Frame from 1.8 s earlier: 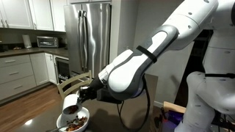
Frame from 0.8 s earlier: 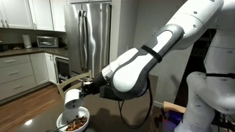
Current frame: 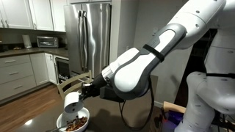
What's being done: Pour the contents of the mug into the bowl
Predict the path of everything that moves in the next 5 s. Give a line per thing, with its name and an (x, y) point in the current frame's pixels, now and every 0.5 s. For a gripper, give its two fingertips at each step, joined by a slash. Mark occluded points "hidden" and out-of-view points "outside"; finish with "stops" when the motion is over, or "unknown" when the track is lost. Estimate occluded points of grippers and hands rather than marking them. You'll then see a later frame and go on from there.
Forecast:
white mug: (74, 102) (73, 103) (73, 100) (74, 95) (75, 92) (76, 93) (78, 93) (80, 91) (82, 90) (84, 92) (84, 93)
gripper: (82, 99)/(80, 98) (82, 98)/(79, 97) (83, 95)/(81, 94) (83, 88)/(80, 86) (84, 87)/(82, 85) (85, 88)/(83, 86) (87, 88)/(85, 86) (89, 86)/(87, 83) (91, 86)/(90, 84) (93, 88)/(92, 86) (93, 90)/(92, 88)

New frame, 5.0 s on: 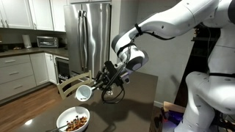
white mug: (84, 93) (90, 94) (91, 95) (91, 95) (92, 96) (92, 97) (93, 99) (93, 99) (94, 98) stops
gripper: (93, 90)/(92, 88) (97, 92)/(96, 90) (98, 90)/(97, 88) (98, 92)/(98, 90) (97, 94)/(97, 92) (98, 95)/(98, 93) (98, 96)/(98, 95) (98, 97)/(98, 95) (99, 96)/(99, 94) (99, 97)/(99, 93) (101, 100)/(101, 91)

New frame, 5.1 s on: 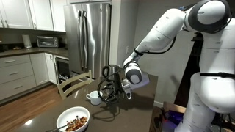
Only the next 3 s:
gripper: (102, 100)/(102, 90) (102, 97)/(100, 85) (102, 91)/(96, 80) (100, 85)/(91, 74) (101, 86)/(91, 78) (105, 81)/(94, 76) (107, 76)/(96, 71)

